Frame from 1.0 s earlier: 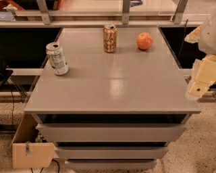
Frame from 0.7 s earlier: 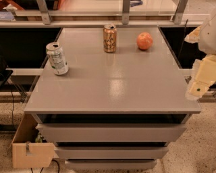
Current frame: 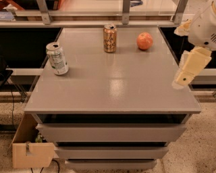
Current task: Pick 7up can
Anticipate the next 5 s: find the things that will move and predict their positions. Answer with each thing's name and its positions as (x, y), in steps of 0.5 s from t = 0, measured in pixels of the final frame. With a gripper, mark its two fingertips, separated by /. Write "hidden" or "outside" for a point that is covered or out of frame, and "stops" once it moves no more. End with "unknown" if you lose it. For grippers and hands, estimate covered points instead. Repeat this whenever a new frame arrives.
robot gripper: (177, 86)/(175, 32) (156, 76)/(158, 27) (141, 72)/(144, 26) (124, 73)/(128, 28) (108, 74)/(112, 30) (84, 74)/(91, 32) (65, 77)/(72, 37) (66, 77)/(73, 38) (67, 78)/(76, 40) (64, 78)/(72, 41) (59, 78)/(67, 43)

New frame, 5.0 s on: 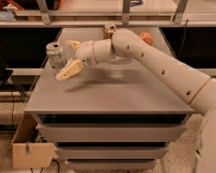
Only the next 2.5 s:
silver 7up can: (58, 59) (57, 59) (55, 58) (55, 55) (56, 47) (56, 40)
robot gripper: (59, 78)/(67, 43) (52, 70)/(60, 47) (49, 65)/(56, 47) (48, 62)/(55, 44) (49, 54)/(56, 36) (50, 48)/(56, 29)

